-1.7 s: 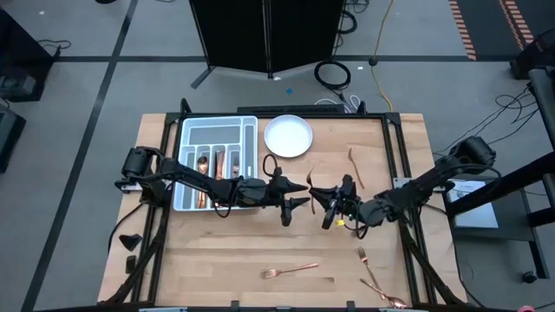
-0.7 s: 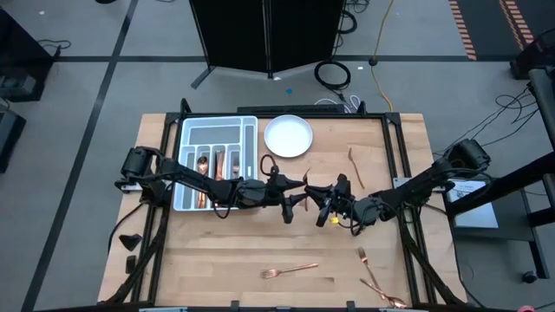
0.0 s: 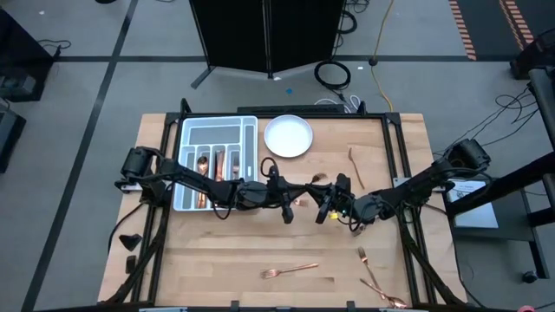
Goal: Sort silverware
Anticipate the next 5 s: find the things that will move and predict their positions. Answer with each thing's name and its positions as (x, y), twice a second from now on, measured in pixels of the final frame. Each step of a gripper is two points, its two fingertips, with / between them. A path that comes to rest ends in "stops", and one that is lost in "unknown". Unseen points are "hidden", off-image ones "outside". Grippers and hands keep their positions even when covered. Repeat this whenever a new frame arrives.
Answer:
copper fork: (310, 186) (301, 177) (271, 160) (242, 165) (234, 175) (234, 181) stops
robot's left gripper: (305, 183)/(306, 185) (304, 180)/(304, 180) (276, 160)/(276, 160) (241, 173)/(241, 173) (239, 182)/(239, 182) (237, 185)/(239, 184) (241, 176)/(244, 176) (257, 183)/(259, 186) (279, 213)/(279, 218) (288, 207)/(289, 212) (292, 206)/(293, 211)
robot's right gripper: (305, 189)/(305, 189) (304, 189)/(305, 186) (310, 197)/(315, 188) (312, 200)/(317, 190) (312, 200)/(317, 190) (311, 199)/(316, 190) (311, 200)/(316, 190) (314, 233)/(313, 222) (331, 249)/(329, 239) (339, 211)/(342, 201) (349, 172)/(356, 165)

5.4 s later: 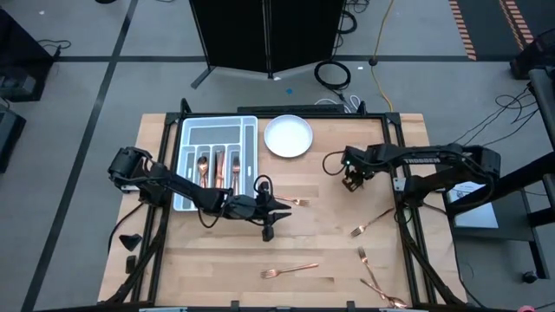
copper fork: (356, 168) hidden (334, 160) (297, 169) (291, 198) (301, 236) (311, 256) (308, 250) (291, 210) (294, 169) (304, 155)
robot's left gripper: (291, 209)/(291, 214) (291, 209)/(291, 214) (291, 205)/(293, 209) (282, 185)/(283, 189) (286, 196)/(286, 202) (286, 226)/(283, 232) (298, 242)/(294, 248) (287, 255)/(275, 266) (287, 239)/(281, 254) (272, 180)/(281, 190) (280, 159)/(288, 165)
robot's right gripper: (354, 178)/(361, 172) (358, 182)/(359, 181) (344, 171)/(344, 171) (308, 182)/(308, 182) (297, 206)/(297, 206) (315, 254)/(315, 254) (315, 262)/(315, 262) (319, 261)/(319, 261) (292, 231)/(292, 231) (299, 168)/(299, 168) (317, 158)/(317, 158)

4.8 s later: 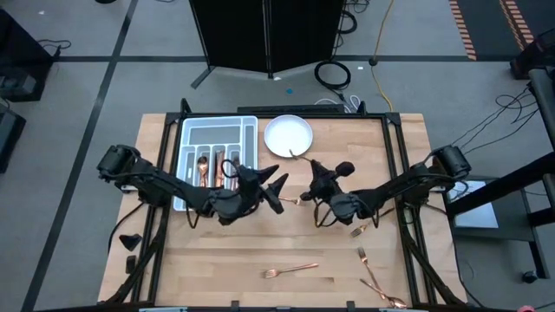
copper fork: (305, 159) (301, 148) (294, 144) (290, 146) (286, 144) (281, 143) (272, 144) (248, 157) (233, 175) (234, 180) (234, 182)
robot's left gripper: (279, 166)/(287, 173) (279, 155)/(287, 159) (281, 148)/(288, 148) (282, 145)/(290, 145) (284, 144)/(289, 144) (286, 143)/(287, 143) (279, 136)/(279, 136) (248, 161)/(248, 161) (235, 177)/(235, 177) (235, 183)/(235, 183) (231, 178)/(235, 179)
robot's right gripper: (312, 161)/(312, 161) (318, 150)/(318, 150) (307, 145)/(307, 145) (303, 146)/(303, 146) (297, 144)/(297, 144) (294, 147)/(294, 147) (298, 153)/(305, 146) (297, 181)/(302, 167) (295, 194)/(297, 180) (297, 194)/(299, 182) (298, 198)/(299, 185)

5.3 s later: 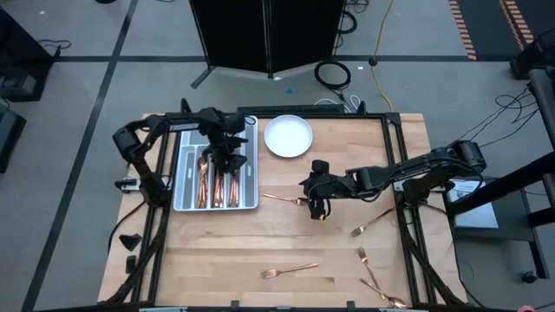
copper fork: (372, 223) (372, 223) hidden hidden hidden hidden (329, 204) (301, 186) (295, 178) (293, 175) (291, 172)
robot's left gripper: (227, 173)/(233, 176) (224, 168)/(229, 173) (262, 196)/(261, 206) (283, 221)/(280, 232) (283, 221)/(281, 233) (284, 218)/(282, 230) (283, 206)/(284, 217) (279, 184)/(284, 191) (284, 174)/(289, 182) (289, 168)/(294, 175) (287, 160)/(292, 166)
robot's right gripper: (298, 197)/(299, 185) (309, 209)/(309, 196) (342, 236)/(342, 223) (373, 227)/(372, 215) (372, 226)/(371, 216) (363, 218)/(363, 218) (323, 208)/(323, 208) (296, 185)/(296, 185) (294, 177)/(294, 177) (292, 175)/(292, 175) (290, 172)/(290, 172)

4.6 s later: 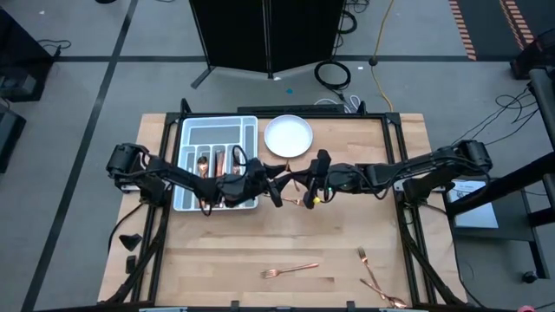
copper fork: (292, 175) (291, 171) (284, 166) (251, 156) (236, 168) (232, 178) stops
robot's left gripper: (289, 166)/(294, 173) (287, 159)/(292, 165) (291, 161)/(291, 161) (260, 148)/(260, 148) (240, 162)/(240, 162) (234, 169)/(234, 169) (237, 174)/(237, 174) (234, 173)/(236, 173) (238, 162)/(242, 163) (266, 198)/(267, 204) (283, 223)/(281, 230)
robot's right gripper: (291, 175)/(291, 174) (290, 172)/(290, 172) (288, 173)/(290, 169) (292, 182)/(296, 168) (294, 186)/(298, 173) (297, 195)/(301, 181) (298, 199)/(301, 185) (298, 199)/(301, 185) (298, 200)/(301, 186) (308, 233)/(307, 218) (339, 257)/(342, 244)

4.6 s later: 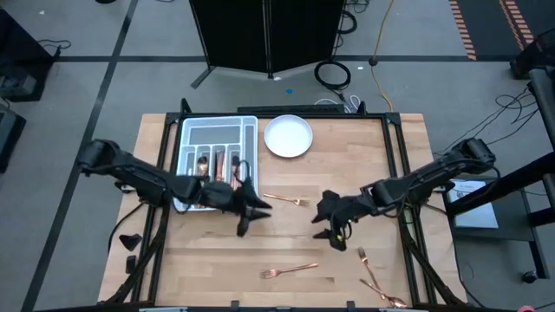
copper fork: (370, 272) (370, 272) (370, 272) (370, 272) (370, 272) (370, 272) (373, 270) hidden (371, 257) (372, 256) (375, 253)
copper spoon: (385, 295) (385, 295) (385, 295) (385, 295) (385, 295) (385, 295) (385, 295) hidden (365, 256) (349, 249) (323, 238)
robot's left gripper: (271, 207)/(271, 213) (284, 222)/(282, 230) (284, 222)/(282, 230) (284, 222)/(283, 230) (285, 221)/(283, 229) (285, 217)/(284, 225) (286, 215)/(285, 223) (286, 215)/(285, 223) (286, 215)/(285, 223) (286, 215)/(285, 223) (289, 203)/(291, 206)
robot's right gripper: (313, 237)/(311, 223) (346, 261)/(351, 250) (371, 278)/(378, 269) (371, 276)/(379, 268) (382, 298)/(388, 288) (388, 305)/(395, 295) (386, 293)/(391, 289) (382, 281)/(382, 280) (369, 263)/(369, 263) (358, 258)/(358, 258) (320, 238)/(320, 238)

